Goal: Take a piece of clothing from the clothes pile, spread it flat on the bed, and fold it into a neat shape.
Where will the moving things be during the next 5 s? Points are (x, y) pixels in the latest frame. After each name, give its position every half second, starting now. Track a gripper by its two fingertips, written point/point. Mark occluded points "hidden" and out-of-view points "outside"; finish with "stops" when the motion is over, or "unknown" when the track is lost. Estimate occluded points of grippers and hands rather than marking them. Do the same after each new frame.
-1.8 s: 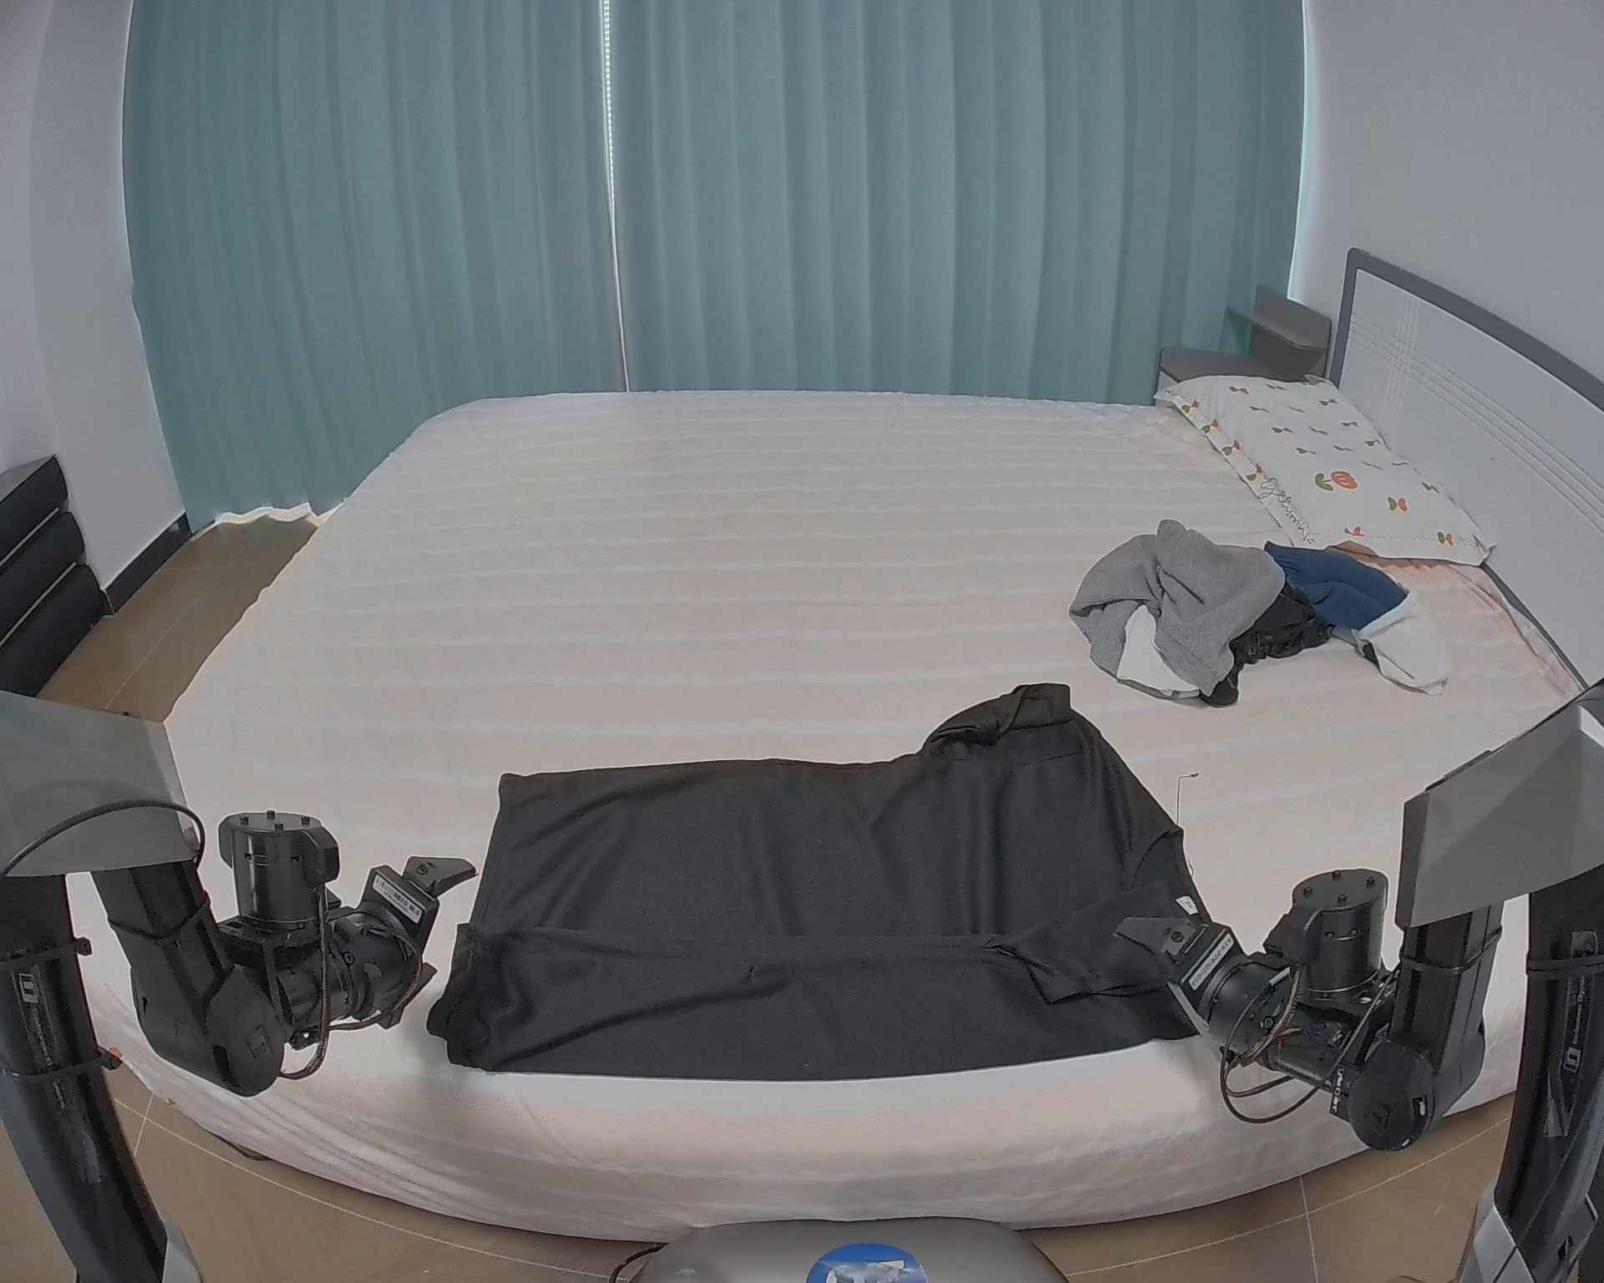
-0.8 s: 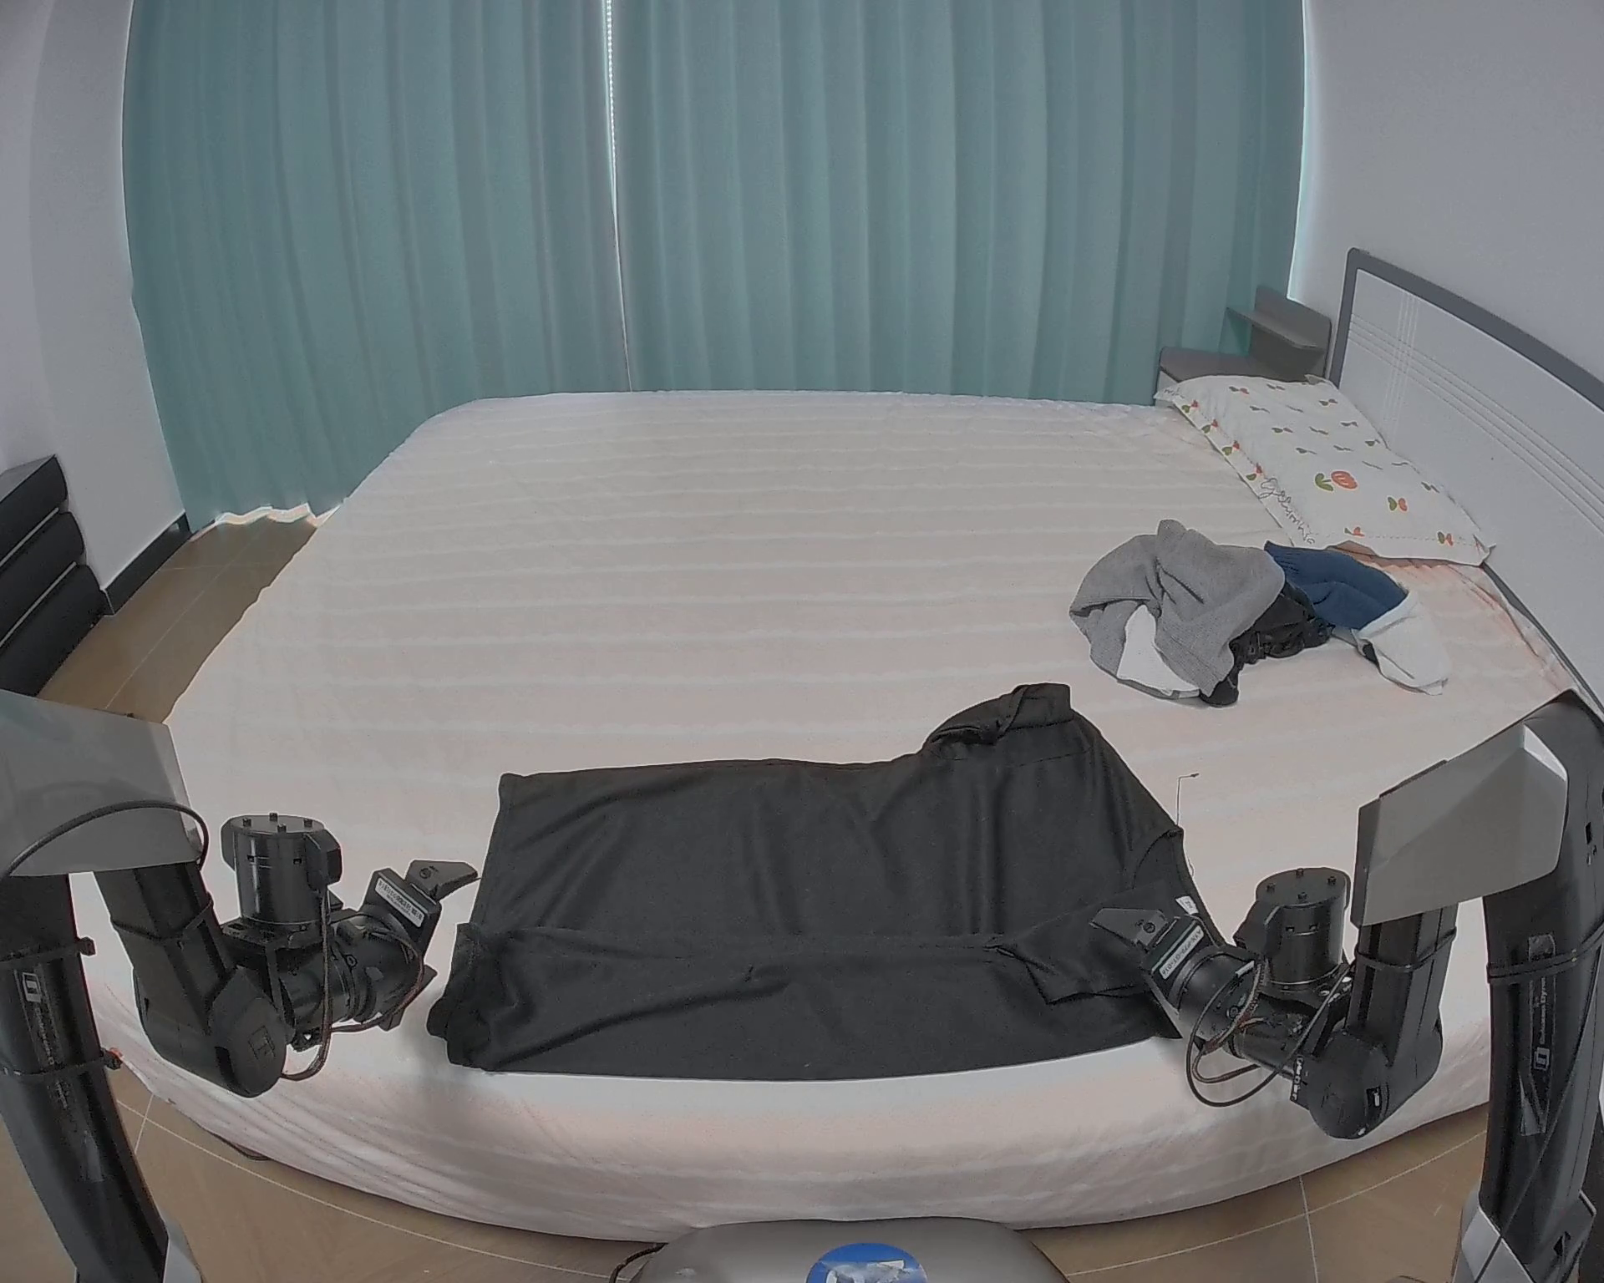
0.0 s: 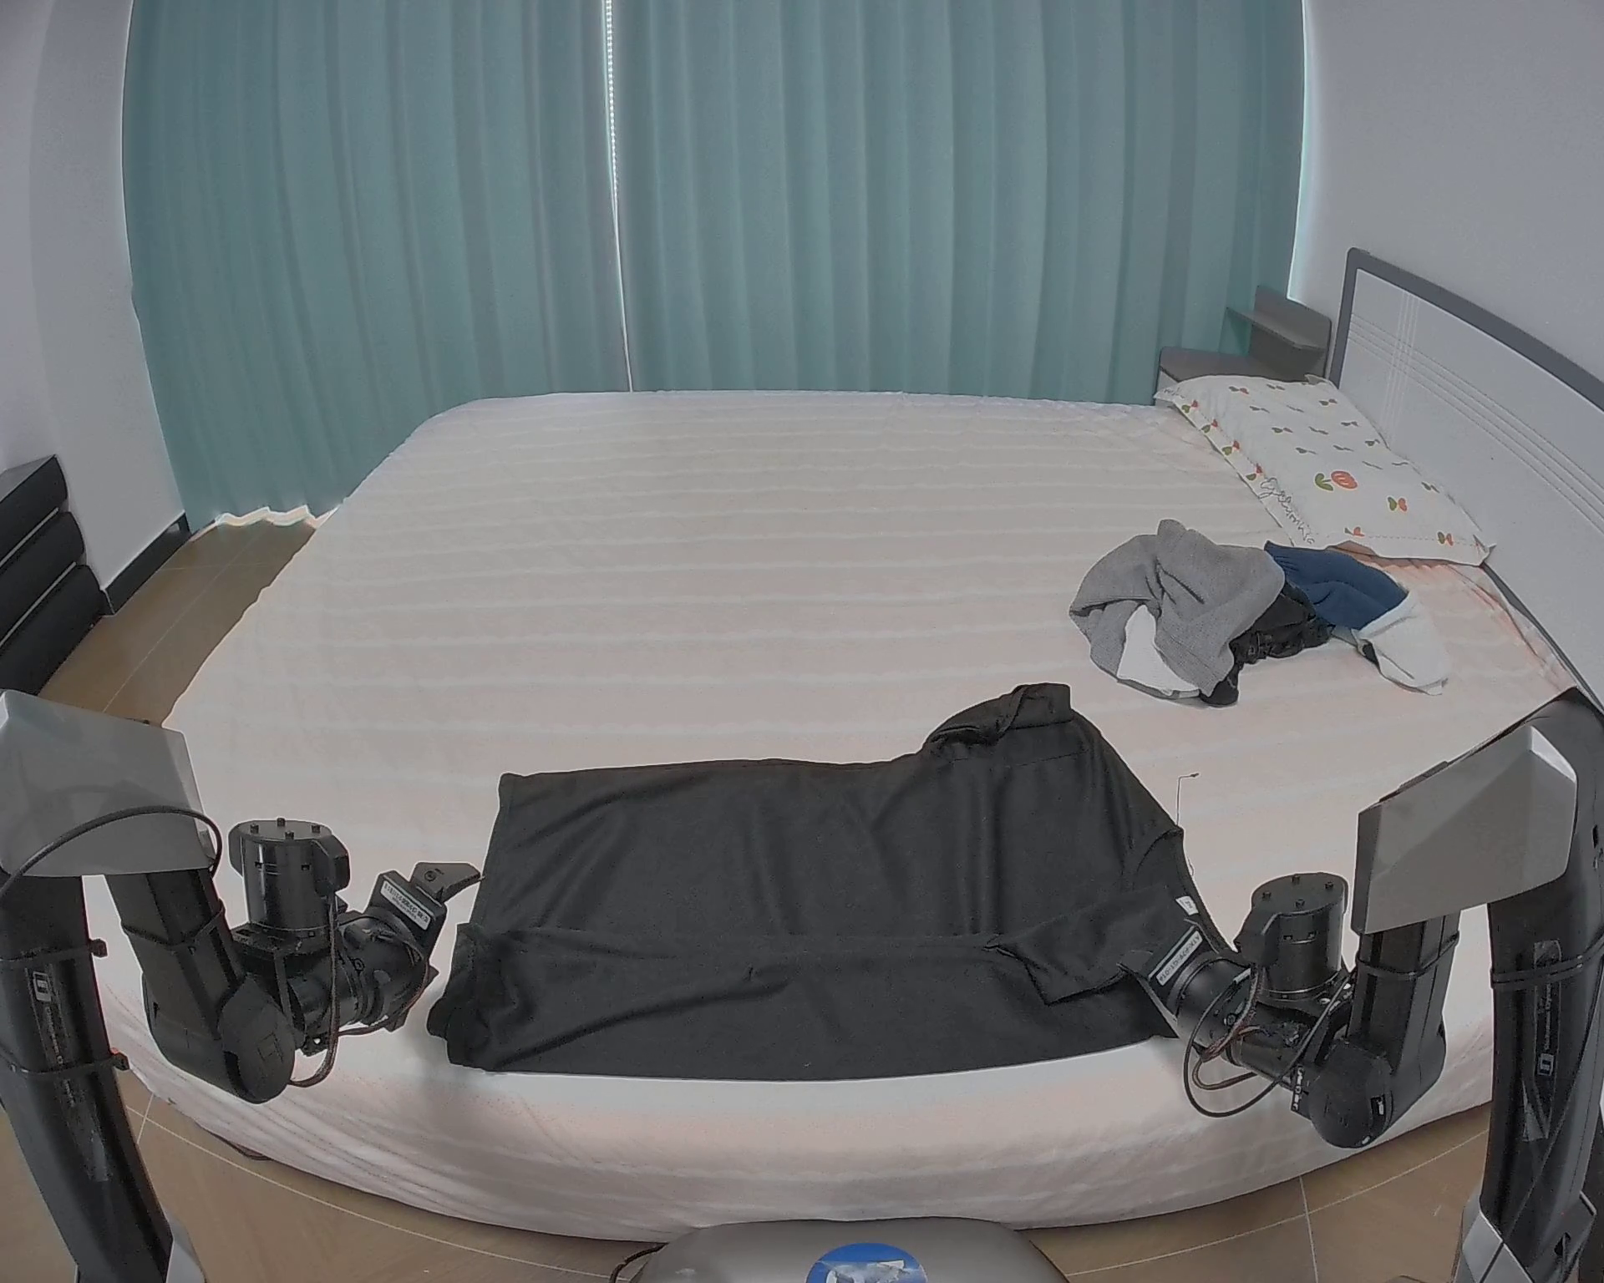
robot's left gripper: (435, 970)/(475, 877) (434, 972)/(475, 878) (435, 971)/(475, 878) (434, 971)/(475, 878) (436, 971)/(477, 878) (437, 972)/(478, 880) (436, 966)/(476, 873) (431, 942)/(482, 858) (454, 931)/(522, 865) (454, 950)/(525, 889) (476, 934)/(486, 926)
robot's right gripper: (1131, 948)/(1134, 952) (1145, 966)/(1148, 970) (1131, 985)/(1170, 1024) (1156, 898)/(1212, 967) (1157, 883)/(1207, 948) (1157, 889)/(1196, 941) (1193, 898)/(1196, 902) (1170, 863)/(1209, 926) (1165, 804)/(1206, 867) (1172, 824)/(1214, 884) (1174, 825)/(1215, 884)

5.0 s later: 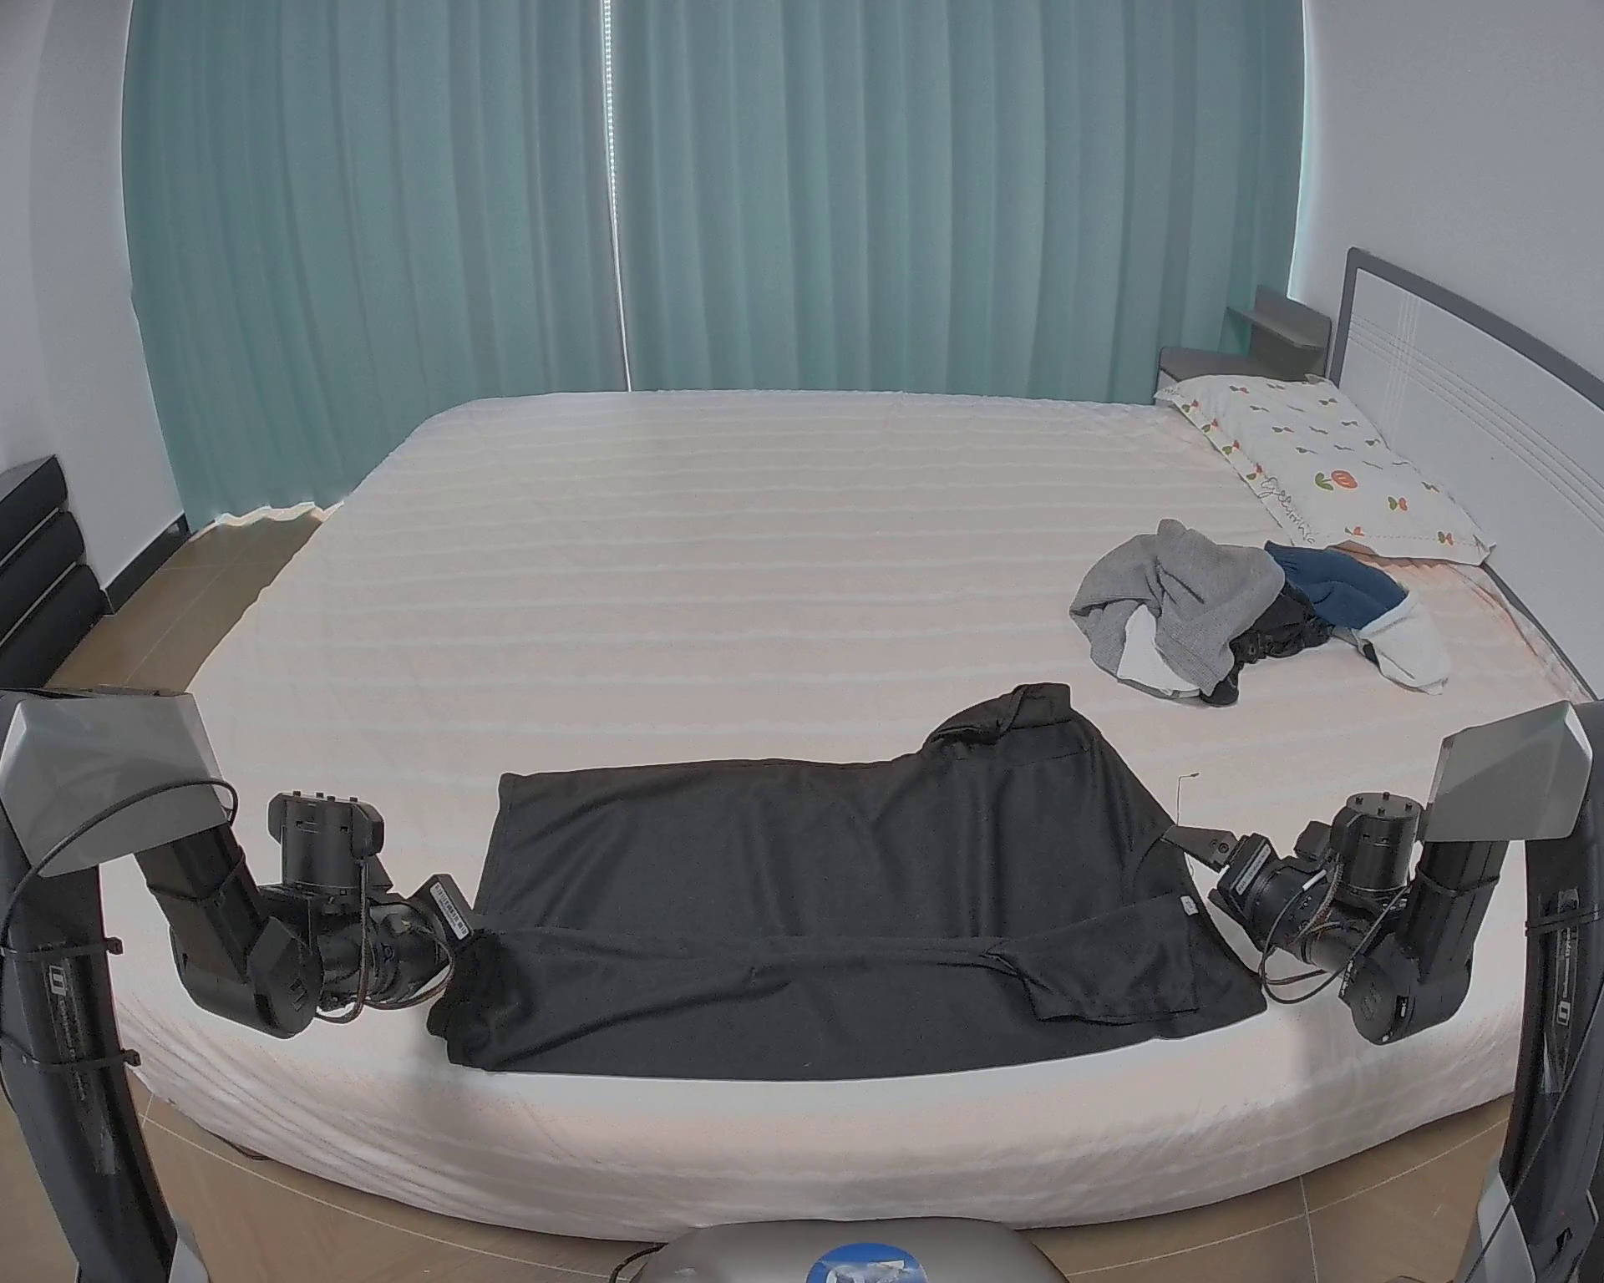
robot's left gripper: (476, 934)/(486, 926) (456, 917)/(460, 913) (463, 943)/(519, 876) (468, 959)/(536, 895) (482, 930)/(486, 927) (474, 918)/(477, 914) (466, 912)/(469, 907) (470, 915)/(473, 911) (474, 921)/(478, 917) (477, 915)/(480, 911) (466, 936)/(505, 894)
robot's right gripper: (1174, 825)/(1215, 884) (1175, 828)/(1216, 887) (1167, 836)/(1208, 895) (1159, 850)/(1201, 908) (1161, 845)/(1202, 902) (1166, 849)/(1210, 903) (1155, 871)/(1205, 913) (1159, 886)/(1183, 903) (1190, 882)/(1193, 884) (1198, 869)/(1201, 871) (1181, 862)/(1210, 886)

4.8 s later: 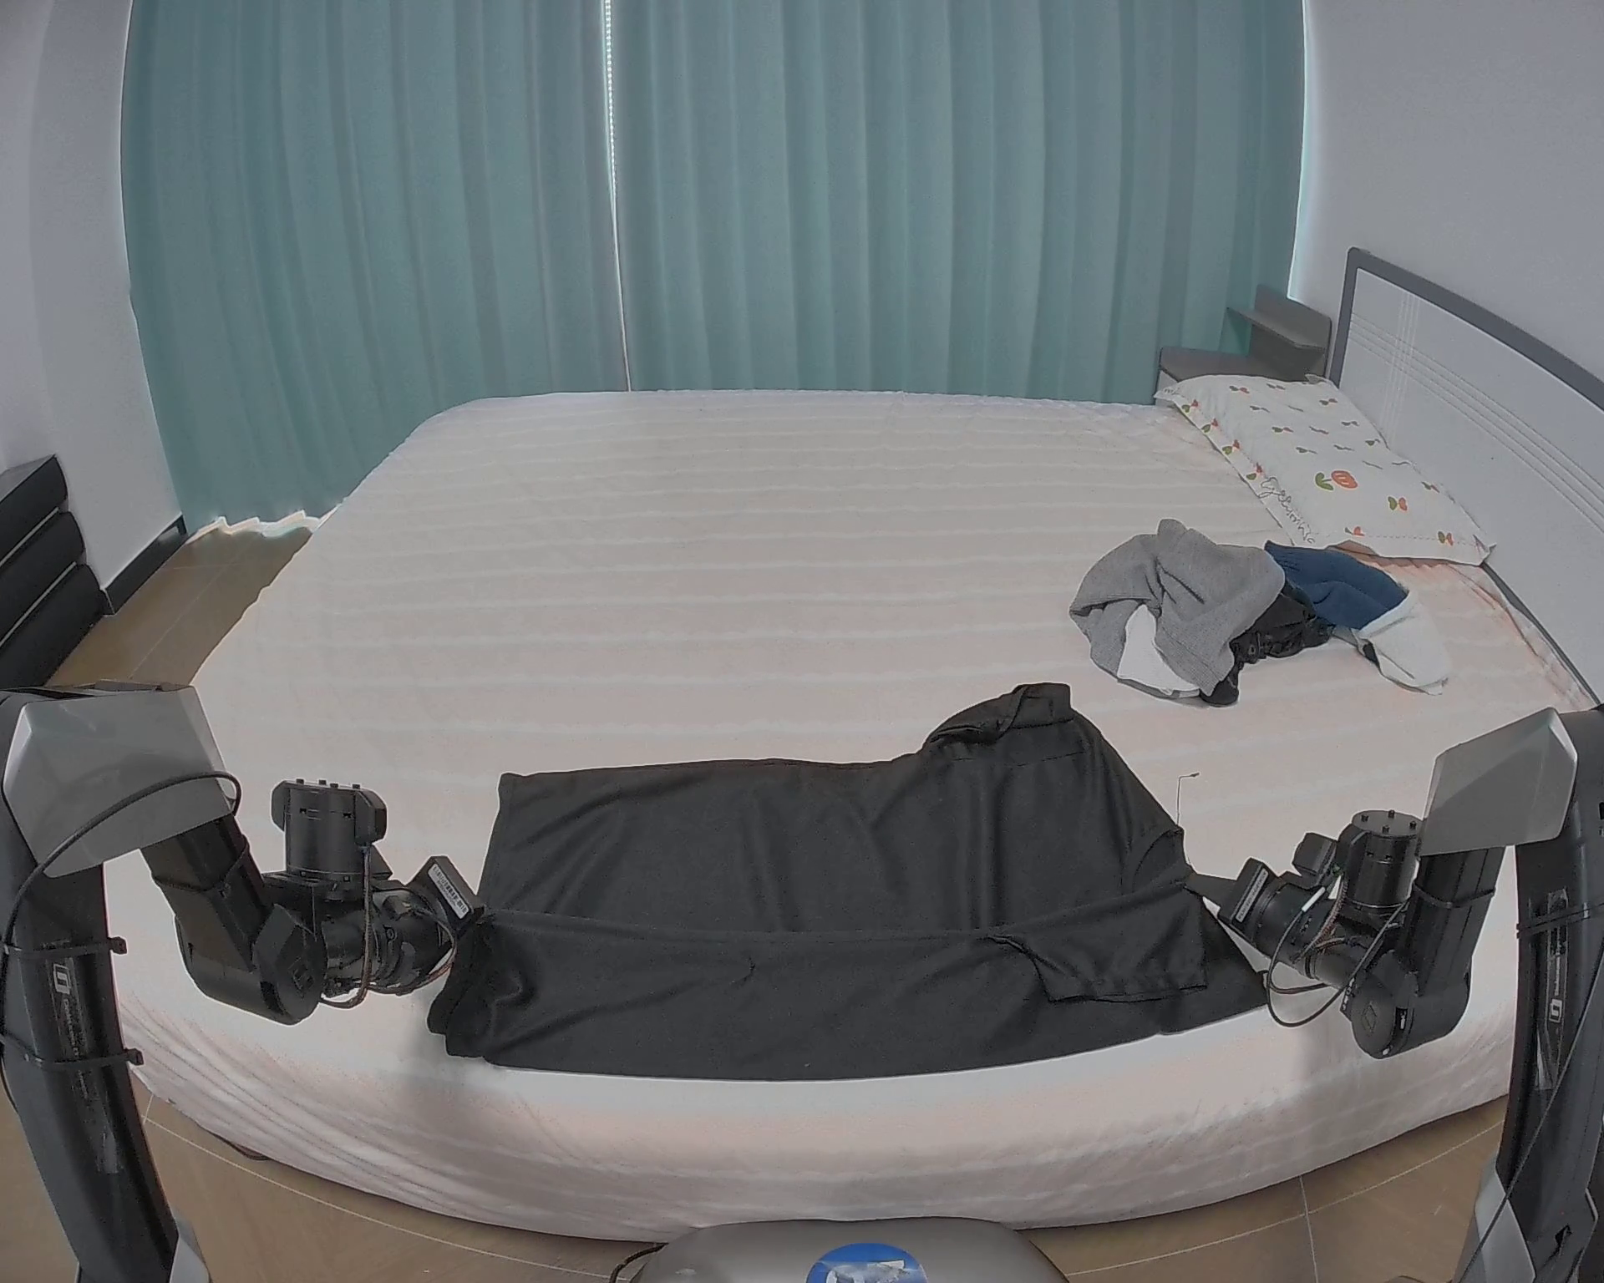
black T-shirt: (842, 907) (843, 921) (844, 934) (845, 960) stops
robot's left gripper: (481, 918)/(485, 913) (451, 947)/(516, 877) (441, 930)/(496, 849) (442, 913)/(495, 831) (446, 850)/(496, 767) (471, 804)/(527, 737) (485, 821)/(533, 765) (496, 810)/(499, 807) (480, 807)/(484, 803) stops
robot's right gripper: (1198, 869)/(1202, 872) (1182, 840)/(1226, 889) (1202, 814)/(1232, 879) (1199, 821)/(1229, 886) (1197, 822)/(1228, 887) (1195, 825)/(1226, 889) (1194, 824)/(1226, 888) (1194, 824)/(1226, 888) (1169, 777)/(1213, 832) (1099, 720)/(1160, 761) (1073, 714)/(1134, 751)

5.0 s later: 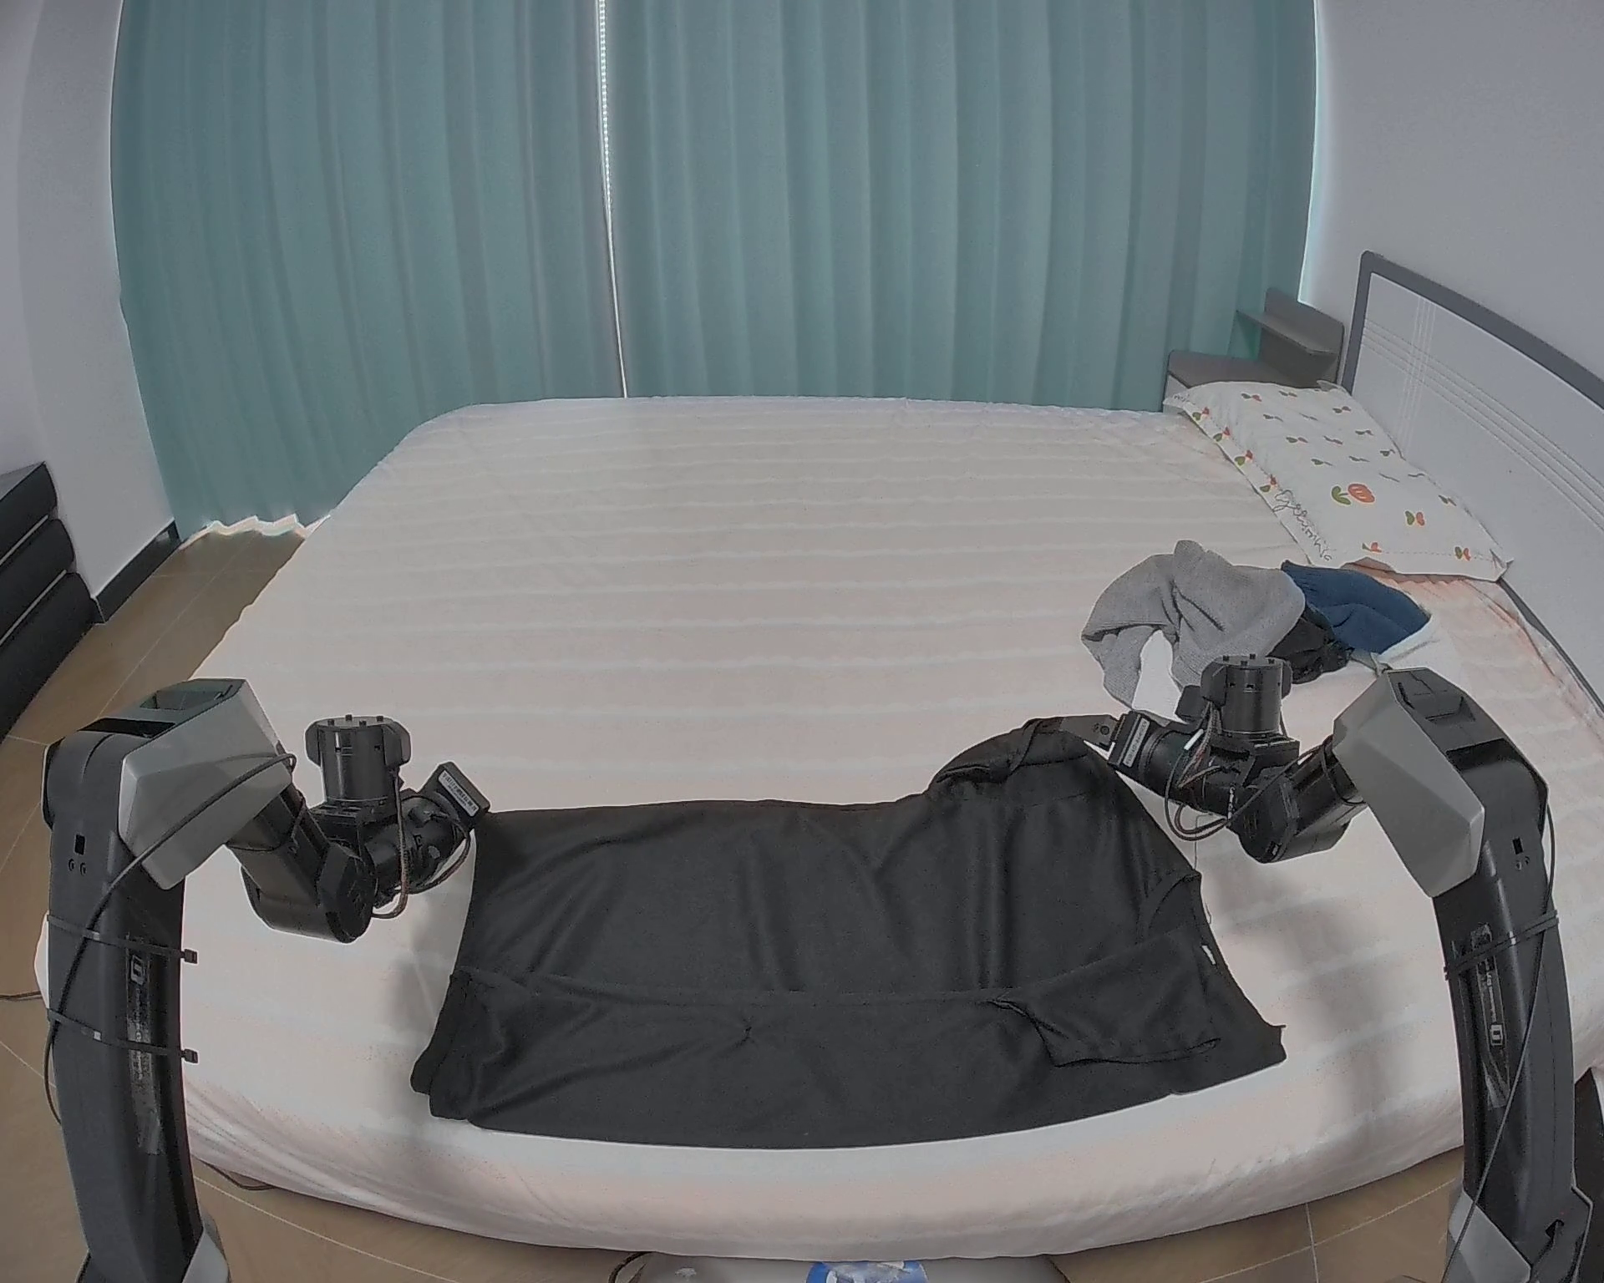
robot's left gripper: (475, 809)/(478, 805) (476, 806)/(478, 802) (462, 788)/(465, 785) (444, 761)/(447, 757) (467, 796)/(513, 737) (484, 828)/(547, 767) (506, 816)/(510, 813) (483, 792)/(487, 789) (454, 766)/(457, 762) (449, 771)/(453, 767) (437, 773)/(440, 769)
robot's right gripper: (1073, 714)/(1134, 751) (1108, 748)/(1111, 750) (1140, 714)/(1142, 717) (1149, 706)/(1152, 708) (1141, 721)/(1144, 724) (1136, 724)/(1138, 726) (1136, 724)/(1138, 726) (1135, 708)/(1137, 711) (1140, 690)/(1143, 693) (1160, 708)/(1162, 710) (1172, 743)/(1175, 745)

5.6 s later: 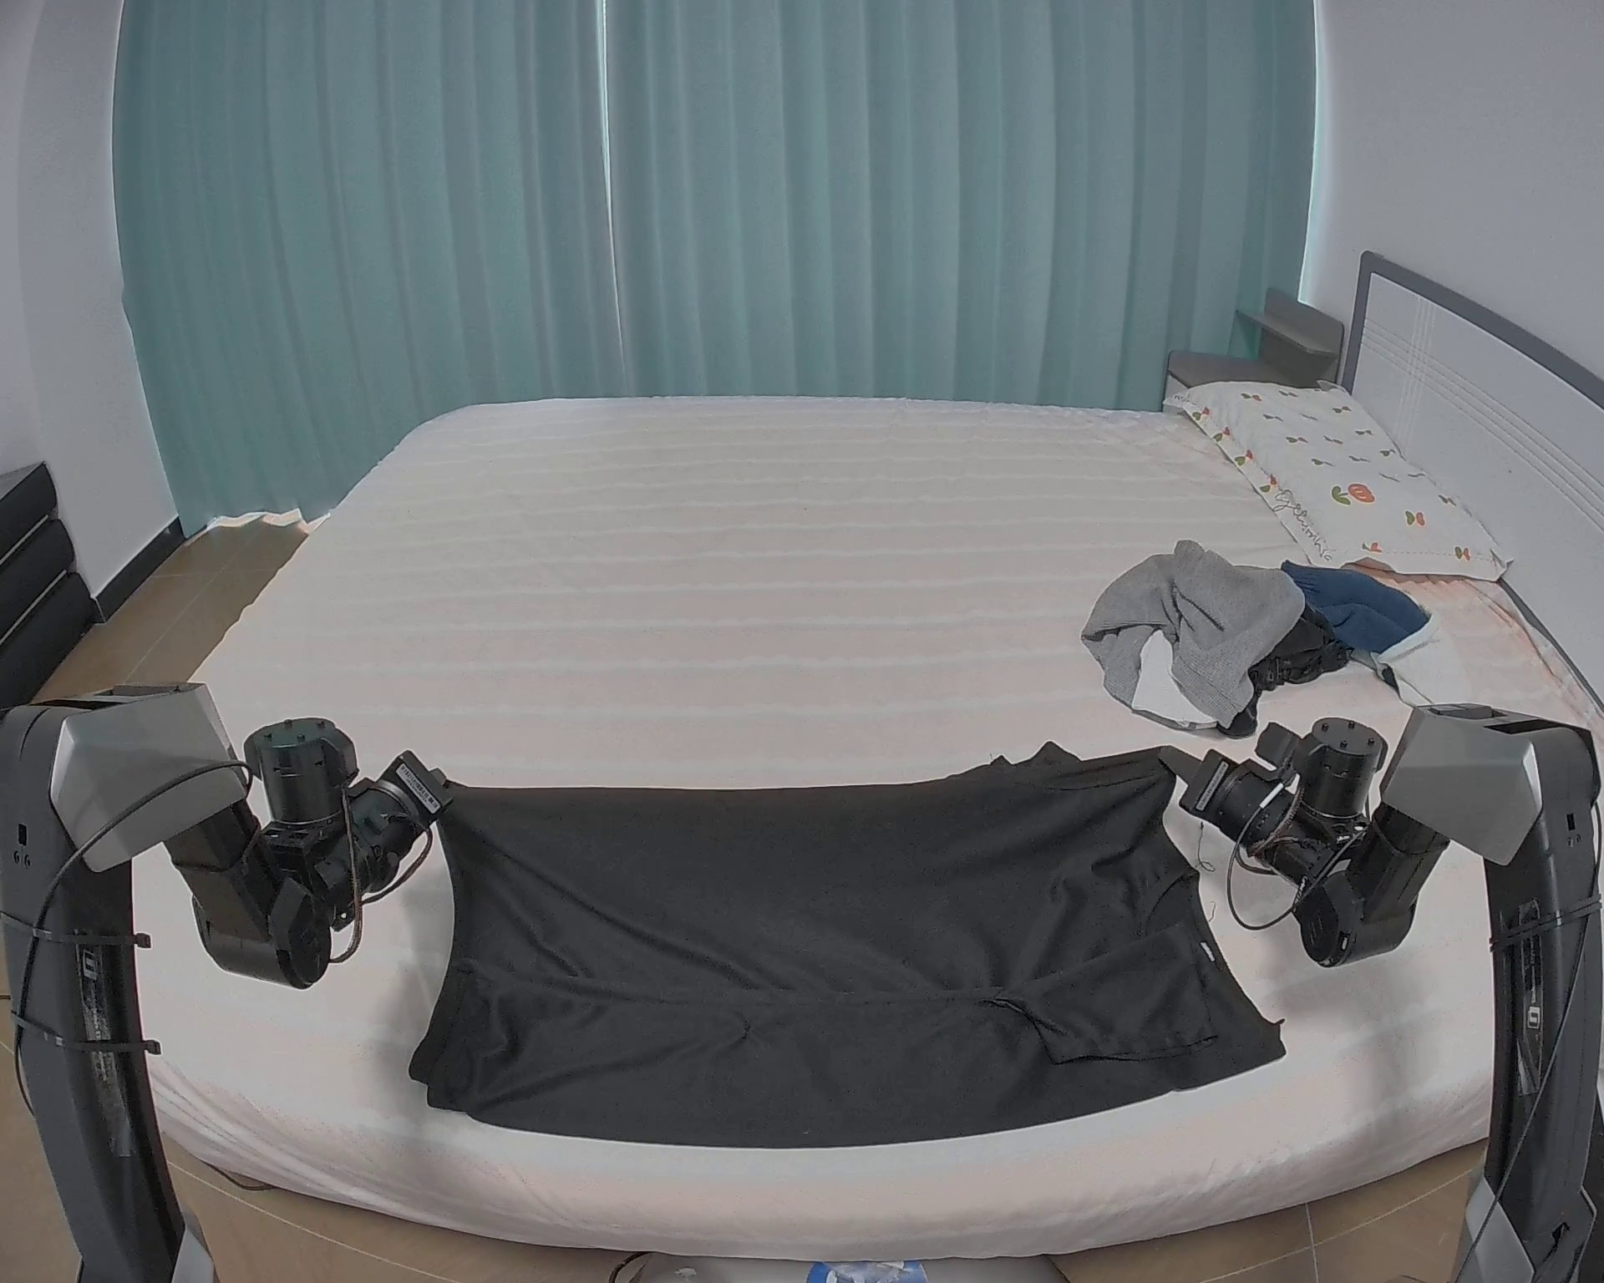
black T-shirt: (837, 950) (843, 978) (846, 998) stops
robot's left gripper: (435, 782)/(438, 778) (431, 838)/(435, 835) (424, 916)/(428, 914) (425, 957)/(429, 955) (421, 940)/(426, 938) (420, 963)/(434, 957) (392, 961)/(470, 925) (423, 912)/(490, 854) (454, 905)/(517, 859) (466, 879)/(469, 876) (461, 882)/(465, 879)
robot's right gripper: (1172, 741)/(1175, 743) (1188, 797)/(1191, 798) (1198, 889)/(1201, 889) (1207, 915)/(1210, 916) (1215, 894)/(1218, 895) (1212, 931)/(1222, 931) (1197, 884)/(1249, 904) (1192, 813)/(1231, 858) (1180, 821)/(1217, 869) (1177, 814)/(1215, 862) (1171, 832)/(1192, 856)

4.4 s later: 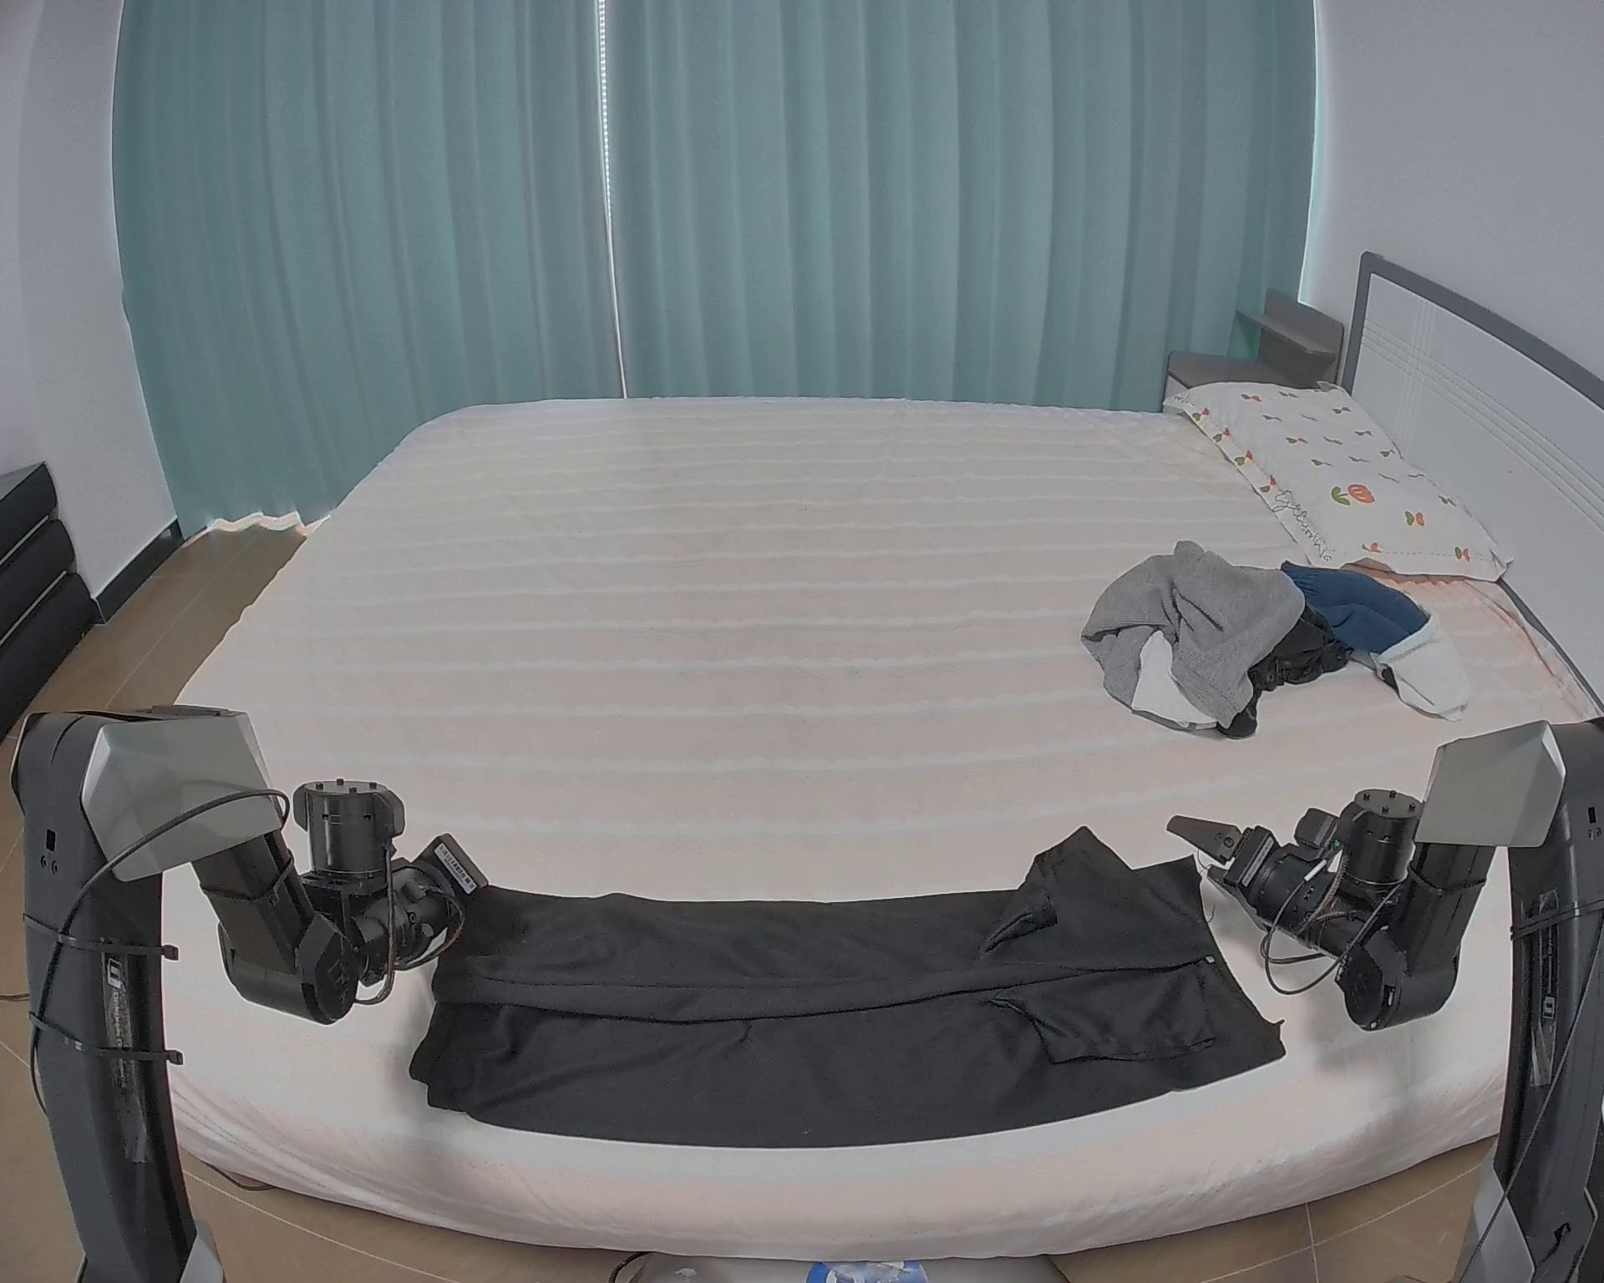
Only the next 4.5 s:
robot's left gripper: (469, 879)/(472, 876) (462, 882)/(465, 878) (455, 880)/(459, 876) (453, 875)/(456, 871) (427, 909)/(485, 836) stops
robot's right gripper: (1178, 813)/(1216, 861) (1164, 823)/(1199, 864) (1201, 818)/(1203, 820) (1204, 810)/(1206, 813) (1205, 768)/(1245, 820) (1054, 811)/(1117, 861) (991, 847)/(1066, 894) (945, 832)/(1025, 877) (942, 769)/(1017, 823) (1089, 790)/(1157, 837)

